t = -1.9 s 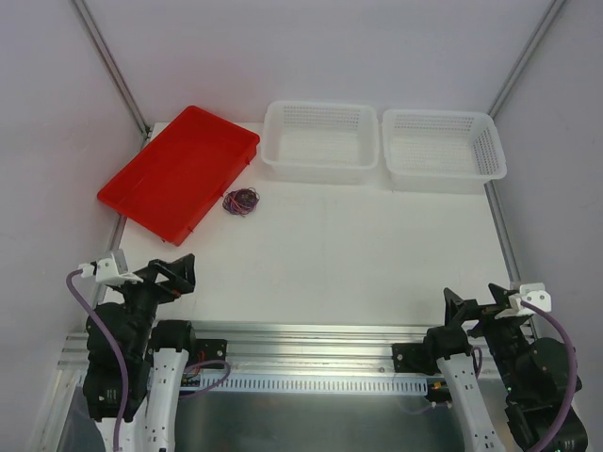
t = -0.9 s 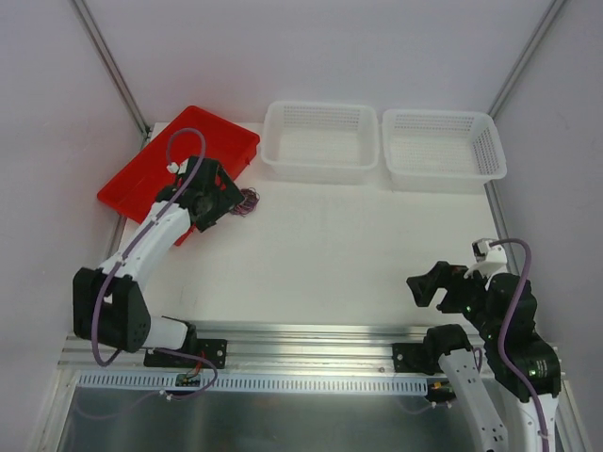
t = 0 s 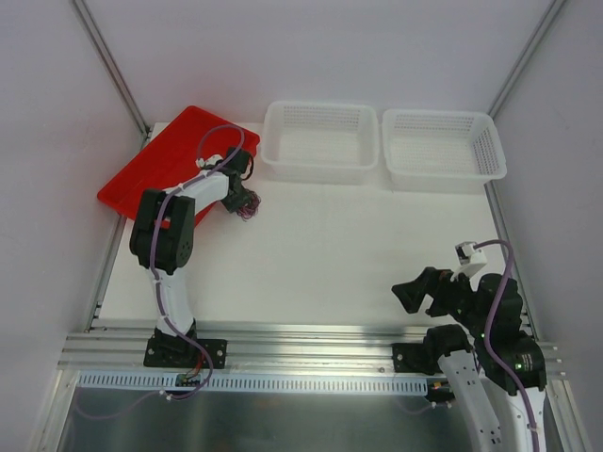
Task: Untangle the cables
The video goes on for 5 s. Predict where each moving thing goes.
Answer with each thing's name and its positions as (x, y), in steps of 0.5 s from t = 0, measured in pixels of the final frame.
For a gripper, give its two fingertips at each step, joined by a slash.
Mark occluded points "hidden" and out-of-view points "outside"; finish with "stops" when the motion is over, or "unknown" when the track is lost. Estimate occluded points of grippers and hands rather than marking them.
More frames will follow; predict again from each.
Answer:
tangled bundle of pink and purple cables: (245, 204) (288, 262) (306, 287) (305, 288) (305, 288) (305, 285) (304, 253) (287, 253) (273, 262) (275, 267) (277, 270)
thin brown cable: (245, 204) (288, 262) (306, 287) (305, 288) (305, 288) (307, 285) (319, 248) (302, 244) (284, 251) (285, 255) (286, 258)
thin dark purple cable: (245, 204) (288, 262) (306, 287) (305, 288) (305, 288) (305, 285) (305, 252) (289, 250) (276, 257) (278, 261) (280, 264)
thin dark purple cable: (245, 204) (288, 262) (306, 287) (305, 288) (305, 288) (305, 285) (304, 253) (287, 253) (273, 262) (275, 267) (277, 270)
thin brown cable: (245, 204) (288, 262) (306, 287) (305, 288) (305, 288) (305, 285) (304, 253) (287, 253) (273, 262) (275, 267) (277, 270)
robot's left gripper: (237, 210)/(242, 206) (279, 257)/(281, 257) (288, 286)/(303, 288) (271, 292)/(293, 292) (279, 294)/(295, 294) (289, 291)/(290, 291) (275, 259)/(276, 258) (265, 259)/(266, 259) (268, 273)/(269, 273) (271, 279)/(272, 279) (268, 283)/(276, 281)
robot's right gripper: (394, 286)/(421, 285) (377, 279)/(399, 280) (345, 266)/(368, 265) (321, 279)/(334, 275) (314, 288)/(319, 287) (321, 283)/(321, 283) (356, 237)/(356, 237) (364, 243)/(377, 242) (331, 260)/(347, 257) (301, 242)/(316, 240) (303, 239)/(303, 239)

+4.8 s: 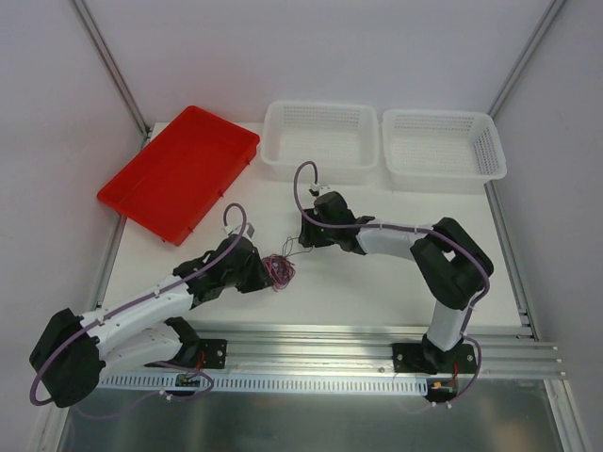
tangled bundle of pink and purple cables: (277, 270) (279, 270) (281, 270) (283, 269) (319, 234) (322, 248) (313, 261) (295, 260) (296, 261) (286, 263) (286, 263)
thin brown cable: (286, 258) (288, 259) (291, 260) (294, 260) (338, 235) (358, 245) (371, 246) (395, 225) (428, 193) (405, 214) (389, 258)
thin dark purple cable: (280, 264) (282, 263) (284, 262) (285, 260) (276, 223) (256, 244) (236, 252) (221, 242) (218, 253) (218, 249) (232, 249)
thin dark purple cable: (277, 270) (279, 270) (281, 270) (283, 269) (318, 234) (320, 248) (310, 261) (292, 260) (293, 261) (284, 263) (284, 263)
thin brown cable: (277, 270) (279, 270) (281, 270) (283, 269) (319, 234) (322, 248) (313, 261) (295, 260) (296, 261) (286, 263) (286, 263)
robot's left gripper: (271, 282)/(273, 281) (267, 263)/(289, 265) (283, 249)/(297, 253) (286, 243)/(287, 243) (237, 216)/(238, 216) (203, 240)/(204, 239) (181, 247)/(182, 246) (171, 221)/(172, 221) (170, 246)/(171, 245) (206, 237)/(208, 237) (226, 240)/(254, 240)
robot's right gripper: (300, 240)/(310, 239) (307, 240)/(307, 240) (306, 238)/(306, 238) (321, 244)/(321, 244) (378, 233)/(378, 233) (414, 237)/(414, 237) (435, 225)/(435, 225) (449, 195)/(449, 195) (487, 149)/(487, 149) (444, 181)/(444, 181) (405, 243)/(408, 244)

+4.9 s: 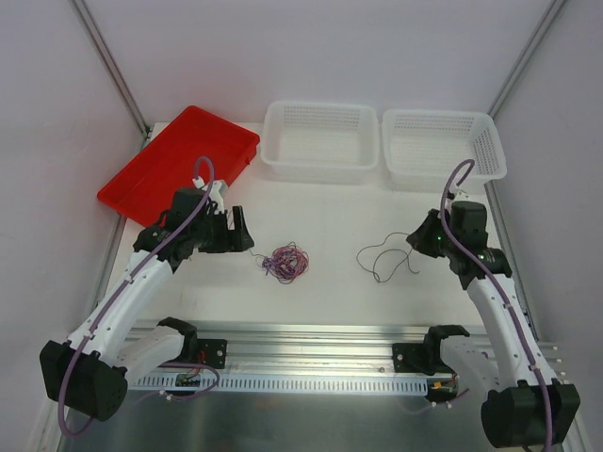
thin brown cable: (389, 257) (390, 264) (391, 264) (391, 253) (404, 182) (431, 131) (439, 145) (444, 150) stops
thin dark purple cable: (232, 250) (232, 245) (232, 245) (232, 245) (232, 245) (232, 245) (237, 244) (240, 243) (242, 243) (242, 243) (246, 246)
robot's left gripper: (227, 243)/(252, 242) (221, 234)/(252, 236) (205, 232)/(238, 232) (203, 233)/(237, 233) (203, 233)/(237, 233) (204, 233)/(237, 233) (207, 237)/(239, 237) (211, 238)/(243, 239) (218, 240)/(248, 240) (219, 243)/(250, 241) (225, 252)/(254, 245)
robot's right gripper: (409, 238)/(409, 238) (394, 254)/(417, 262) (394, 267)/(415, 273) (404, 269)/(404, 269) (417, 190)/(417, 190) (452, 130)/(452, 130) (441, 119)/(464, 130) (424, 130)/(454, 140) (339, 210)/(367, 211) (290, 254)/(314, 253) (303, 263)/(303, 263)

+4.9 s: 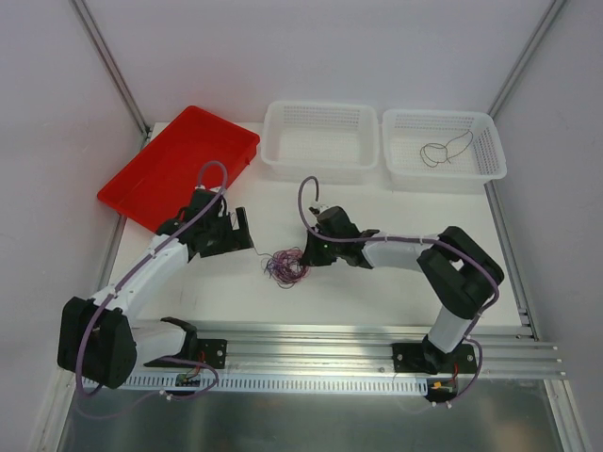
tangled bundle of pink and purple cables: (287, 266) (290, 266) (292, 266) (301, 260) (330, 248) (342, 247) stops
thin dark purple cable: (245, 245) (252, 252) (256, 255) (257, 251) (256, 222) (233, 216) (251, 192) (287, 145) (323, 99) (323, 129) (321, 146)
thin dark purple cable: (285, 266) (287, 266) (289, 266) (297, 260) (324, 247) (335, 246) stops
thin brown cable: (287, 266) (290, 266) (292, 266) (301, 260) (330, 248) (342, 247) stops
robot's left gripper: (223, 250)/(252, 244) (243, 260)/(268, 245) (257, 262)/(265, 256) (255, 247)/(256, 246) (225, 195)/(227, 195) (218, 180)/(219, 180) (256, 158)/(257, 158) (303, 86)/(305, 86) (316, 62)/(317, 63) (284, 111)/(314, 116) (297, 190)/(323, 197)
robot's right gripper: (301, 262)/(301, 262) (304, 260)/(304, 260) (306, 259)/(306, 259) (319, 254)/(319, 254) (350, 249)/(350, 249) (361, 249)/(361, 249) (343, 244)/(370, 249) (360, 247)/(389, 248) (372, 261)/(401, 262) (371, 264)/(400, 265) (370, 265)/(394, 266)

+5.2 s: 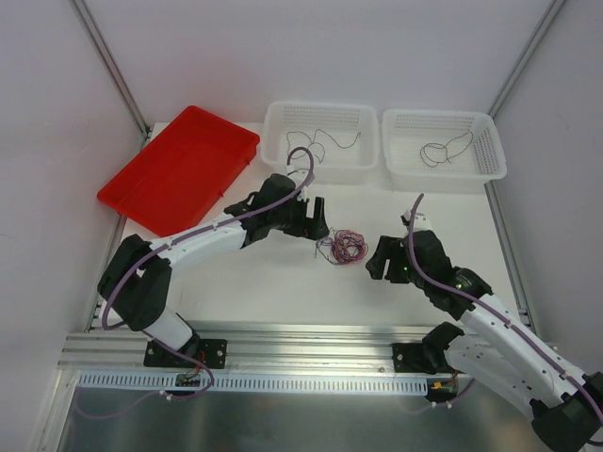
tangled bundle of pink and purple cables: (343, 247) (343, 247) (343, 247) (339, 248) (332, 250) (325, 252) (342, 249) (367, 244) (367, 253) (356, 263) (353, 266)
thin dark purple cable: (335, 246) (335, 246) (335, 246) (331, 247) (324, 248) (317, 249) (305, 240) (291, 226) (270, 227) (254, 242) (256, 227)
thin brown cable: (343, 247) (343, 247) (343, 247) (339, 248) (332, 250) (325, 252) (342, 248) (367, 242) (367, 252) (358, 264) (356, 266)
robot's left gripper: (304, 225)/(328, 231) (317, 224)/(336, 229) (324, 225)/(335, 226) (329, 230)/(338, 230) (327, 234)/(328, 234) (323, 233)/(324, 233) (299, 215)/(300, 215) (228, 208)/(229, 208) (213, 217)/(214, 217) (222, 234)/(224, 234) (223, 225)/(224, 225)
robot's right gripper: (368, 264)/(390, 265) (364, 266)/(385, 267) (362, 265)/(383, 267) (360, 263)/(381, 265) (357, 263)/(377, 265) (334, 247)/(348, 251) (348, 247)/(348, 247) (392, 242)/(392, 242) (398, 235)/(399, 235) (377, 255)/(400, 257) (356, 262)/(386, 262)

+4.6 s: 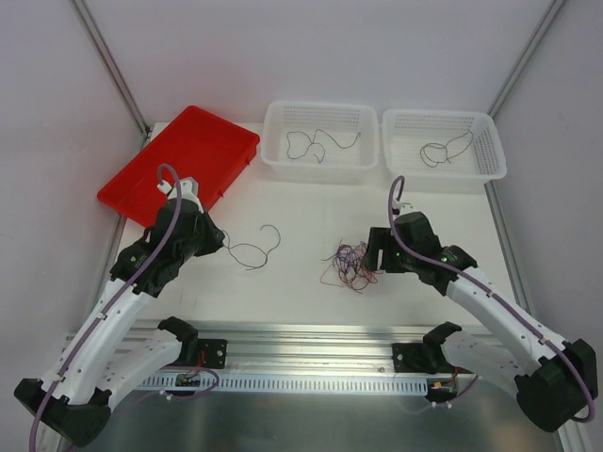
tangled bundle of pink and purple cables: (353, 266) (353, 266) (353, 266) (353, 266) (353, 266) (353, 266) (346, 266) (337, 267) (336, 267) (334, 266) (312, 254)
thin dark purple cable: (251, 248) (258, 219) (278, 156) (294, 142) (304, 145) stops
thin brown cable: (356, 266) (356, 266) (356, 266) (356, 266) (356, 266) (356, 266) (350, 267) (344, 267) (343, 267) (342, 265) (346, 245)
robot's left gripper: (221, 234)/(223, 234) (226, 208)/(227, 208) (251, 106)/(253, 105) (284, 49)/(285, 49) (280, 108)/(308, 103) (259, 142)/(288, 139) (259, 264)/(286, 263) (276, 263)/(305, 261) (316, 254)/(346, 254) (323, 260)/(336, 260) (306, 249)/(307, 249)
robot's right gripper: (364, 260)/(388, 261) (358, 258)/(389, 259) (375, 245)/(407, 246) (379, 251)/(411, 252) (375, 254)/(407, 255) (362, 251)/(391, 252) (338, 263)/(360, 263) (338, 241)/(365, 240) (367, 257)/(385, 264) (364, 263)/(371, 267) (384, 246)/(384, 246)

